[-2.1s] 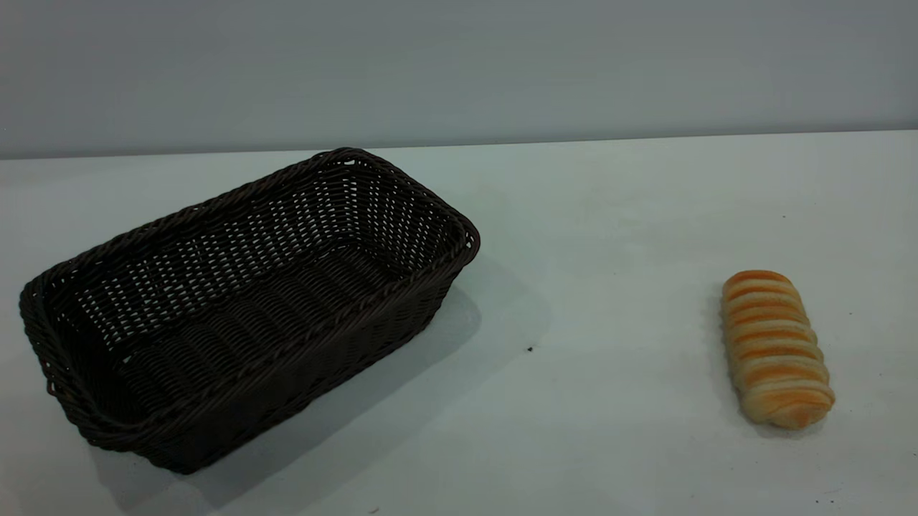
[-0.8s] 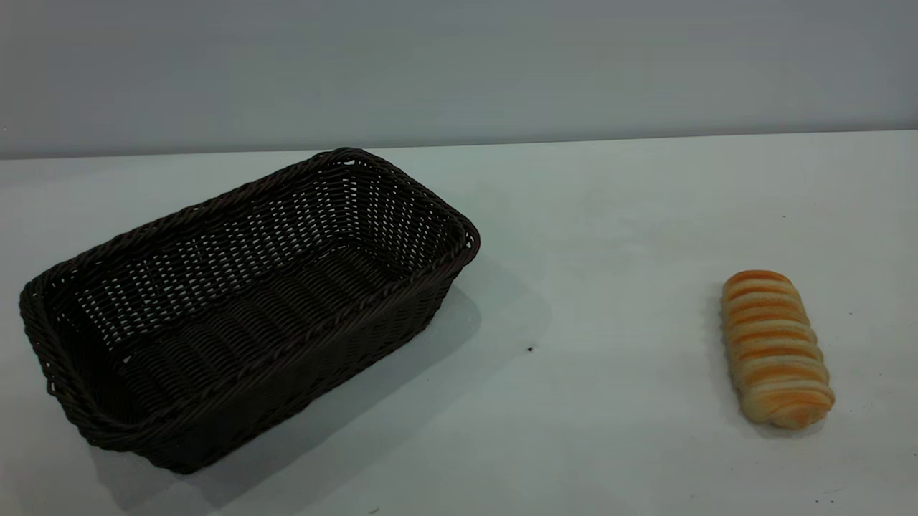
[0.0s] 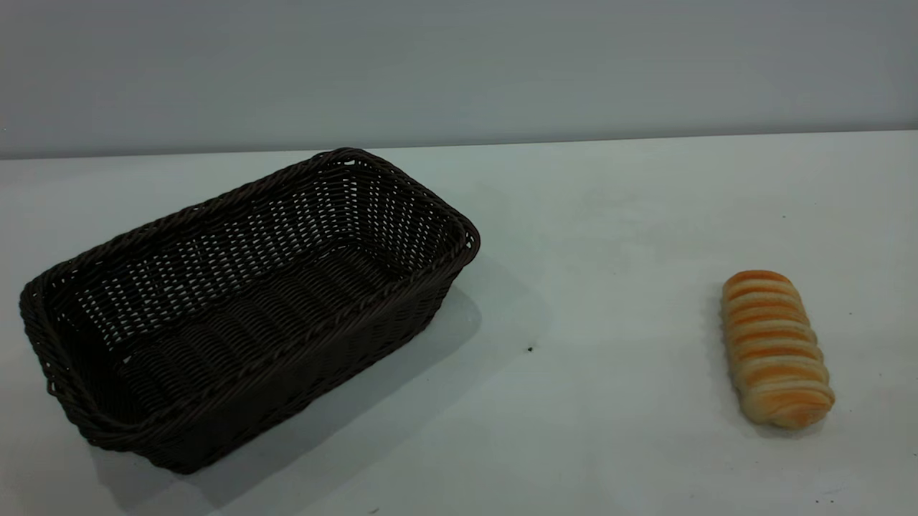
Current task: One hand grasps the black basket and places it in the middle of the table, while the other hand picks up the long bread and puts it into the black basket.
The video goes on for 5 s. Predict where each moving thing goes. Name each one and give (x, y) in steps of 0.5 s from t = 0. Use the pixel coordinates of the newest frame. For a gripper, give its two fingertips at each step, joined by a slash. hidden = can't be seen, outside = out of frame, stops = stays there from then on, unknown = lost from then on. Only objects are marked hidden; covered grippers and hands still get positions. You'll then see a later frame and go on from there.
black wicker basket: (248, 305) (248, 305) (248, 305) (248, 305) (248, 305) (266, 260) (287, 231) (371, 298) (380, 310) stops
robot's left gripper: outside outside outside outside/(62, 323) (67, 400)/(136, 366) (115, 375)/(132, 366) (125, 257)/(142, 253) (223, 312)/(238, 310) (202, 295)/(254, 286) (144, 105)/(213, 91) (84, 7)/outside
robot's right gripper: outside outside outside outside outside outside outside outside outside outside (798, 251)/(840, 255)

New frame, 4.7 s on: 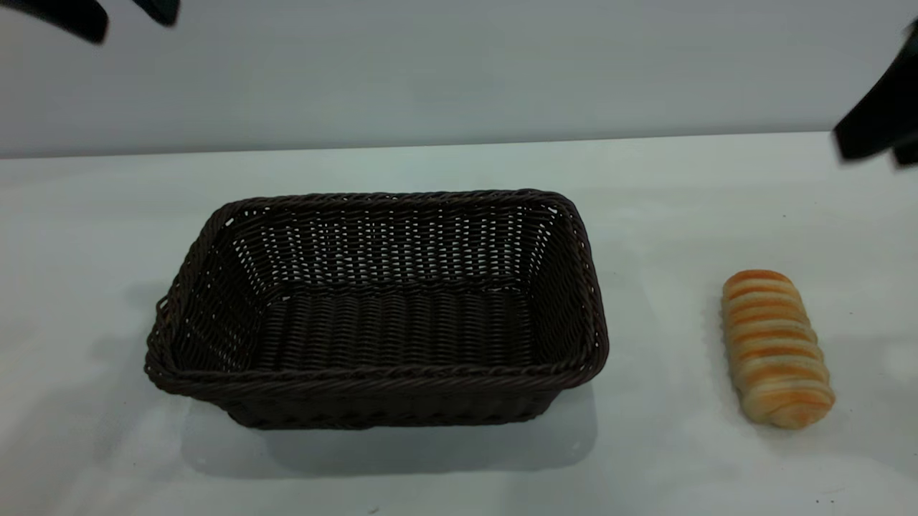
long striped bread: (776, 350) (776, 350) (763, 336) (570, 202) (449, 297) (450, 320) stops
robot's left gripper: (107, 30)/(181, 12) (83, 13)/outside (78, 28)/(156, 11) (78, 29)/(155, 12) (67, 30)/(146, 13) outside outside outside outside outside outside
robot's right gripper: (853, 150)/(901, 154) (769, 302)/(810, 302) (774, 335)/(782, 334) (578, 171)/(582, 170) (473, 187)/(510, 179) (845, 176)/(897, 164) outside outside outside outside outside

